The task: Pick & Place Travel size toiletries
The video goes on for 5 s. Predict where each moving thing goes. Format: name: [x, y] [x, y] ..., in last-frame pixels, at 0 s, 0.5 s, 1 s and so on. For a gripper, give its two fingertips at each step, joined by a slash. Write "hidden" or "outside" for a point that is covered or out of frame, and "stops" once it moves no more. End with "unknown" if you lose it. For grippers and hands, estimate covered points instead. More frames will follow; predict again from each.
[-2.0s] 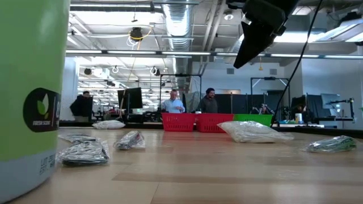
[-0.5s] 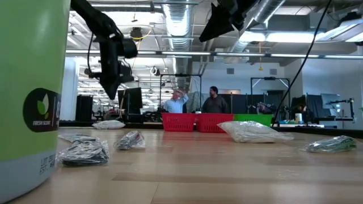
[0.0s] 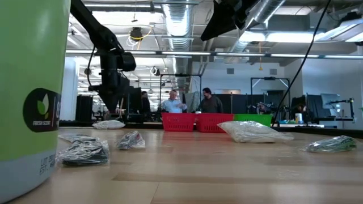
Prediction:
white labelled toiletry bag: [108, 125] [108, 125] [110, 125] [114, 125] [118, 126] stops
robot's left gripper: [112, 111]/[114, 111] [104, 116]/[114, 116] [102, 124]/[111, 123] [104, 128]/[112, 126] [111, 130]/[119, 127] [116, 115]/[123, 113] [92, 102]/[99, 102] [88, 122]/[89, 122] [87, 130]/[87, 130] [85, 134]/[85, 134] [96, 93]/[96, 93]
robot's right gripper: [202, 40]/[202, 40] [202, 40]/[202, 40] [202, 40]/[202, 40] [204, 41]/[204, 41] [205, 42]/[205, 42] [206, 43]/[206, 43] [206, 43]/[206, 43] [206, 43]/[206, 43] stops

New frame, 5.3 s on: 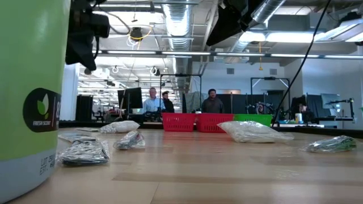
green wipes canister: [28, 96] [28, 96] [28, 96] [28, 96] [28, 96] [25, 95] [22, 94] [18, 93] [3, 96] hidden hidden
robot's left gripper: [94, 69]/[94, 69] [106, 30]/[106, 30] outside outside outside outside outside outside outside outside outside
robot's right gripper: [208, 45]/[208, 45] [211, 49]/[211, 49] [215, 44]/[215, 44] [240, 20]/[240, 20] [259, 11]/[259, 11] stops

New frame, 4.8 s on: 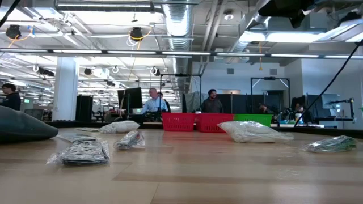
robot's right gripper: [259, 13]/[259, 13] [259, 14]/[259, 14] [259, 14]/[259, 14] [259, 14]/[259, 14] [260, 15]/[260, 15] [260, 15]/[260, 15] [260, 16]/[260, 16] [260, 17]/[260, 17] [260, 17]/[260, 17] [260, 17]/[260, 17] [256, 25]/[256, 25]

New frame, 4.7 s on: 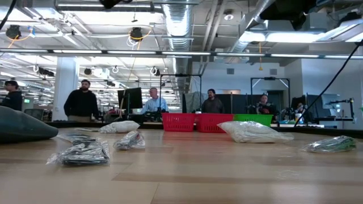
white labelled toiletry bag: [120, 126] [120, 126] [120, 126] [122, 126] [131, 126] [133, 127] [136, 128] [144, 126] [151, 124] [157, 123] [157, 122]
robot's left gripper: outside [151, 21]/[151, 21] [130, 68]/[130, 68] [127, 98]/[128, 97] [135, 130]/[135, 130] [153, 120]/[153, 120] [138, 108]/[138, 108] [131, 131]/[131, 131] [138, 132]/[138, 132] [145, 138]/[145, 138] [144, 137]/[144, 137]
robot's right gripper: [260, 17]/[260, 17] [253, 30]/[253, 30] [249, 36]/[249, 36] [241, 47]/[241, 47] [234, 60]/[234, 60] [234, 59]/[234, 59] [211, 75]/[211, 75] [191, 93]/[192, 95] [193, 93]/[194, 96] [185, 107]/[187, 111] [172, 108]/[175, 117]

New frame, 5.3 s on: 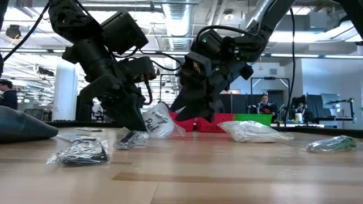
white labelled toiletry bag: [157, 122] [157, 122] [156, 121] [155, 123] [157, 124] [169, 112] [187, 71] [189, 79] [181, 96] [180, 100] [182, 106]
robot's left gripper: [144, 137]/[144, 137] [145, 137]/[145, 137] [145, 136]/[145, 136] [146, 136]/[146, 136] [146, 136]/[146, 136] [150, 114]/[150, 114] [149, 69]/[149, 69] [144, 67]/[144, 67] [134, 68]/[134, 68] [132, 78]/[132, 78] [132, 78]/[132, 77]
robot's right gripper: [171, 110]/[175, 120] [169, 110]/[172, 120] [169, 116]/[172, 125] [163, 120]/[165, 128] [170, 126]/[171, 131] [186, 105]/[186, 105] [200, 53]/[200, 53] [197, 69]/[197, 69] [191, 93]/[191, 93] [188, 98]/[188, 98] [190, 103]/[190, 103]

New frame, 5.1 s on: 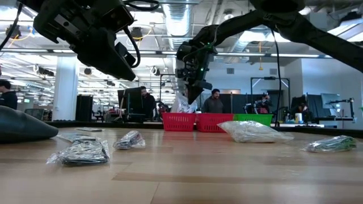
white labelled toiletry bag: [183, 107] [183, 108] [181, 109] [180, 114] [178, 115] [177, 115] stops
robot's left gripper: [132, 77]/[132, 77] [133, 77]/[133, 77] [133, 76]/[133, 76] [134, 76]/[134, 76] [134, 76]/[134, 76] [134, 76]/[133, 76] [128, 84]/[128, 84] [131, 81]/[130, 81] stops
robot's right gripper: [190, 103]/[190, 103] [190, 103]/[190, 103] [187, 103]/[187, 103] [189, 108]/[189, 107] [183, 105]/[182, 103] [178, 99]/[178, 98] [181, 98]/[181, 98] [177, 113]/[177, 113] [171, 109]/[171, 109] [175, 71]/[175, 71] [177, 52]/[177, 52]

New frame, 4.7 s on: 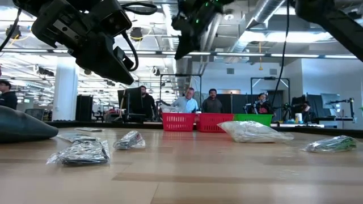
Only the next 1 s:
robot's left gripper: [131, 81]/[131, 81] [128, 82]/[128, 82] [132, 89]/[132, 89]

